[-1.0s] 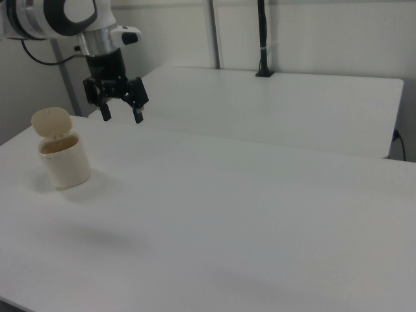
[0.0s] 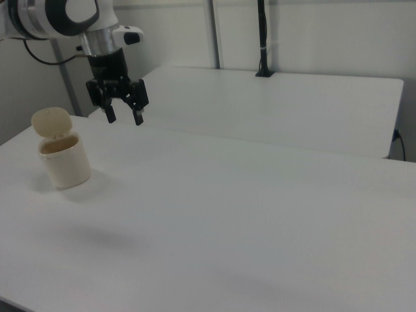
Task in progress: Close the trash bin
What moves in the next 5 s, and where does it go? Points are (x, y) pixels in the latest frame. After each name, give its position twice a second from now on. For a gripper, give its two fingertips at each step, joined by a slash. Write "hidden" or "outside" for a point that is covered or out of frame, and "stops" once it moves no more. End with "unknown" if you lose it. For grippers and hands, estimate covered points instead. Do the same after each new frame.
cream trash bin lid: (52, 123) (52, 123) (52, 123) (52, 123) (52, 123) (52, 123) (52, 123) (52, 124) (52, 124) (54, 130) (56, 135)
gripper: (141, 123)/(114, 122) (130, 126)/(127, 126) (129, 122)/(129, 122) (106, 100)/(106, 100) (81, 88)/(81, 88) (61, 84)/(61, 84) (52, 92)/(52, 92) (50, 103)/(50, 103) (50, 108)/(49, 108) (52, 120)/(52, 120) (56, 133)/(56, 134)

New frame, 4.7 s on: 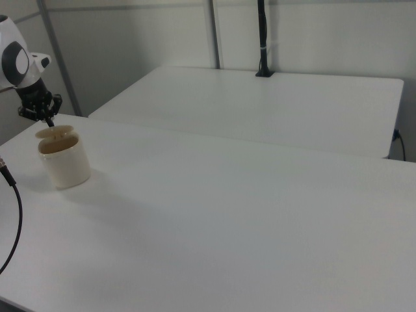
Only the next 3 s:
cream trash bin lid: (55, 132) (57, 137) (58, 142) stops
gripper: (53, 126)/(53, 126) (58, 138)/(58, 139) (60, 146)/(60, 146) (60, 147)/(60, 147) (70, 126)/(69, 126) (102, 113)/(102, 113) (129, 117)/(128, 117)

